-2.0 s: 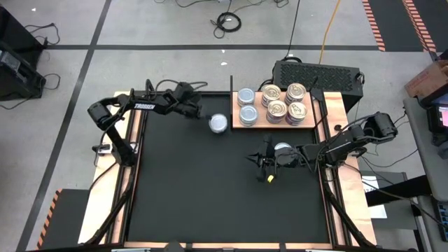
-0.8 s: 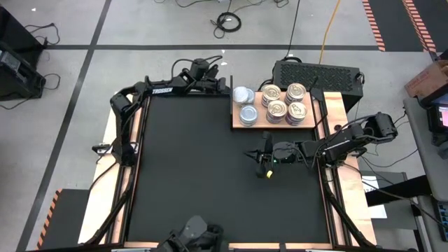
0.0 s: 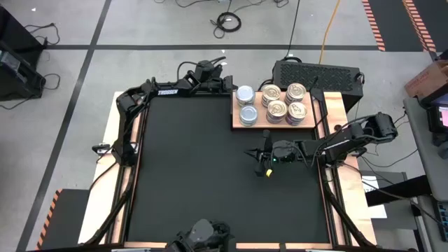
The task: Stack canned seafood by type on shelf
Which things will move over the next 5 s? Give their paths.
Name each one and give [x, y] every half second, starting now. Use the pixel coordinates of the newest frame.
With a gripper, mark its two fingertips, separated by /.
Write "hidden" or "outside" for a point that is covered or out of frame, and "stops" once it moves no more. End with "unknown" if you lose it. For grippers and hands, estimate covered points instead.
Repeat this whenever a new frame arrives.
left gripper: [239, 88]/[237, 88] [239, 86]/[237, 86] [239, 86]/[237, 86] [239, 86]/[237, 86] [236, 88]/[234, 89] [233, 91]/[231, 93] [224, 96]/[222, 99] [204, 106]/[202, 108] [212, 127]/[212, 130] stops
right gripper: [244, 152]/[245, 150] [244, 153]/[245, 152] [244, 153]/[245, 152] [244, 153]/[245, 152] [244, 153]/[245, 152] [244, 153]/[245, 152] [243, 147]/[244, 145] [241, 130]/[242, 128] [244, 92]/[246, 90] stops

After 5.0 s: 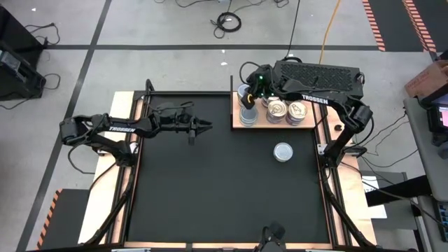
silver tuna can: [283, 152] [283, 152] [283, 152] [283, 152] hidden [258, 160] [244, 164] [235, 167] stops
left gripper: [212, 123]/[212, 128] [212, 123]/[212, 128] [212, 123]/[212, 128] [215, 135]/[215, 140] [219, 148]/[219, 153] [222, 152]/[222, 158] [221, 153]/[222, 159] [222, 156]/[221, 160] [230, 162]/[227, 165] [231, 165]/[228, 167] [228, 166]/[226, 167]
right gripper: [244, 91]/[246, 89] [247, 92]/[249, 90] [248, 90]/[249, 87] [262, 131]/[263, 128] [270, 151]/[271, 148] [261, 157]/[262, 154] [240, 167]/[241, 164] [245, 171]/[246, 167] [252, 175]/[252, 172] stops

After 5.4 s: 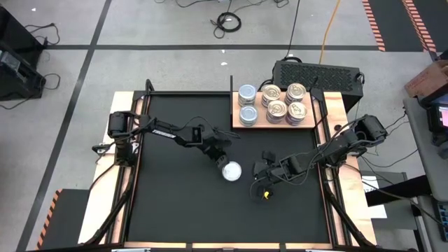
silver tuna can: [232, 171] [241, 167] [247, 154] [249, 156] [249, 159] [249, 159] [249, 159] [249, 159] [245, 161] [241, 165] [238, 167]
left gripper: [225, 167]/[223, 168] [237, 159]/[235, 160] [243, 144]/[241, 146] [241, 143]/[238, 145] [237, 151]/[233, 155] [234, 155]/[231, 159] [234, 152]/[231, 157] [235, 151]/[232, 155] [233, 153]/[230, 157] [229, 156]/[227, 159] [227, 157]/[225, 161]
right gripper: [253, 176]/[253, 173] [254, 179]/[254, 175] [256, 181]/[256, 178] [257, 180]/[257, 177] [264, 172]/[264, 169] [265, 161]/[266, 157] [262, 156]/[263, 153] [260, 155]/[261, 153] [254, 157]/[255, 154] [247, 158]/[248, 155] [243, 163]/[245, 160]

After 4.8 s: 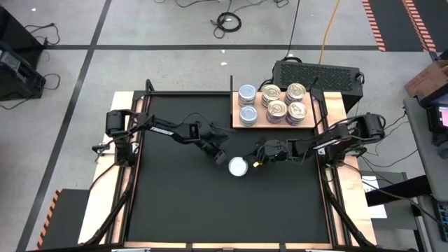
right gripper: [243, 159]/[244, 156] [244, 168]/[247, 165] [244, 171]/[247, 168] [244, 171]/[247, 168] [244, 170]/[247, 167] [244, 167]/[246, 164] [242, 158]/[244, 156] [240, 157]/[242, 155] [239, 160]/[241, 158] [243, 175]/[246, 171] [246, 178]/[248, 174]

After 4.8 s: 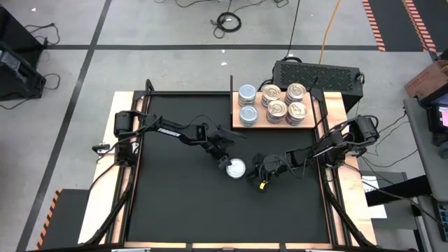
silver tuna can: [236, 168] [239, 169] [242, 170] [240, 160] [228, 152] [216, 144] [216, 144] [216, 147] [216, 140] [219, 124] [225, 115]
left gripper: [232, 163]/[229, 166] [236, 162]/[233, 164] [239, 160]/[237, 162] [238, 149]/[235, 151] [226, 140]/[223, 142] [214, 130]/[211, 134] [214, 139]/[211, 141] [213, 139]/[211, 141] [212, 132]/[210, 133] [215, 117]/[213, 118] [220, 108]/[218, 110]
right gripper: [245, 178]/[247, 174] [247, 178]/[249, 174] [249, 178]/[251, 174] [258, 178]/[258, 174] [258, 176]/[259, 173] stops

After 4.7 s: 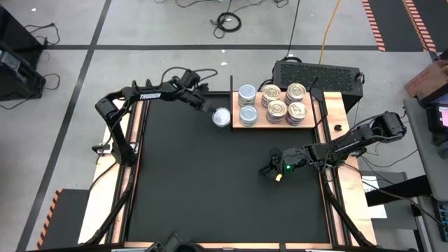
silver tuna can: [221, 118] [227, 113] [233, 109] [237, 110] [241, 110] [244, 111] [244, 111] [244, 111] [244, 111] [246, 111] [249, 112]
left gripper: [216, 111]/[214, 112] [222, 107]/[220, 108] [228, 103]/[226, 104] [232, 103]/[230, 105] [236, 103]/[234, 105] [239, 104]/[237, 105] [239, 104]/[237, 105] [239, 104]/[237, 105] [238, 103]/[236, 105] [234, 99]/[231, 102] [220, 93]/[217, 96]
right gripper: [258, 173]/[259, 171] [258, 173]/[259, 171] [258, 174]/[259, 171] [258, 174]/[259, 171] [258, 174]/[259, 171] [256, 166]/[257, 163] [248, 135]/[249, 132] [248, 111]/[249, 109] [247, 112]/[249, 109] [249, 112]/[251, 109] [252, 113]/[254, 110]

